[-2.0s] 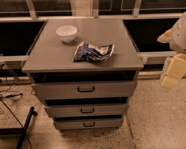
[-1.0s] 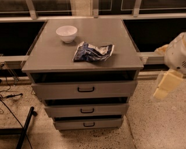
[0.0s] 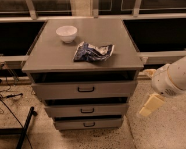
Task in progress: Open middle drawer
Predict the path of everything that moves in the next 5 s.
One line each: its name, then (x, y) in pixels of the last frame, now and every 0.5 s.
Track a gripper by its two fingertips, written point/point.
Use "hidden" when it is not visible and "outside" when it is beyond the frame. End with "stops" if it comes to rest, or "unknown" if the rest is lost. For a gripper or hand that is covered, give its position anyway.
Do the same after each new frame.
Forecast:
robot gripper: (143, 72)/(139, 116) (138, 82)/(133, 124) (133, 91)/(128, 132) (128, 96)/(123, 135) (127, 97)/(123, 136) (121, 101)/(118, 137) (116, 105)/(112, 138) (115, 104)/(112, 137) (113, 102)/(110, 134) (111, 100)/(109, 131) (110, 98)/(108, 128)

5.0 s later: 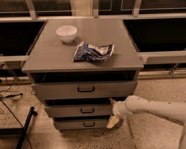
gray drawer with black handle: (87, 108) (87, 108) (87, 108) (87, 108) (87, 108) (87, 108) (87, 109) (87, 111) (87, 113) (87, 114) (87, 116)
robot gripper: (110, 98)/(108, 128) (108, 97)/(107, 126) (108, 97)/(106, 125) (108, 98)/(107, 125) (109, 99)/(108, 125) (110, 100)/(108, 127) (111, 102)/(110, 128) (113, 105)/(112, 132) (115, 108)/(115, 135) (116, 111)/(116, 138) (118, 114)/(118, 143)

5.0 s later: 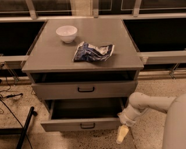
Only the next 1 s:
gray drawer with black handle: (87, 116) (87, 119) (87, 121)
robot gripper: (118, 114)/(118, 143) (120, 119)/(122, 147) (124, 123)/(126, 148)

